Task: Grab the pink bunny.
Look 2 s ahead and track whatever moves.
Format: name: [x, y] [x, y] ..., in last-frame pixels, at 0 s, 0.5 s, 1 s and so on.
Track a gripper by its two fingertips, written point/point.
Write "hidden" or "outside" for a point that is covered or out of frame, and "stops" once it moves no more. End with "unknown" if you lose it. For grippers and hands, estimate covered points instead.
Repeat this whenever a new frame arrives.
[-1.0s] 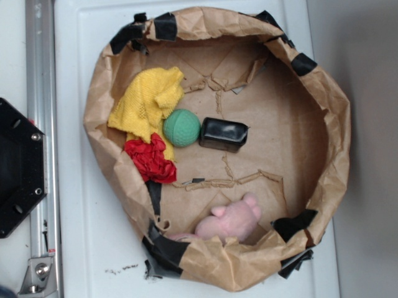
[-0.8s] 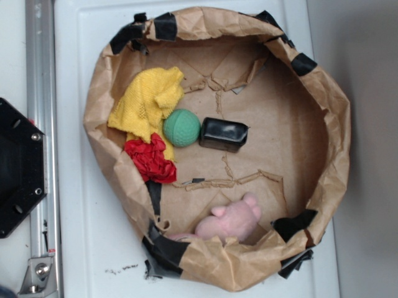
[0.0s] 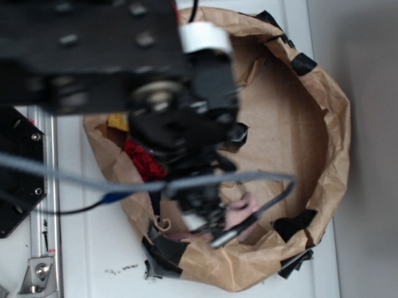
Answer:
pink plush bunny: [226, 222] [226, 222] [229, 228] [208, 170] [187, 112]
black box: [223, 134] hidden hidden hidden [235, 135]
black robot gripper: [160, 177]/[190, 220] [199, 189]/[233, 222] [215, 221]/[246, 235] [207, 151]/[233, 173] [199, 82]/[220, 110]

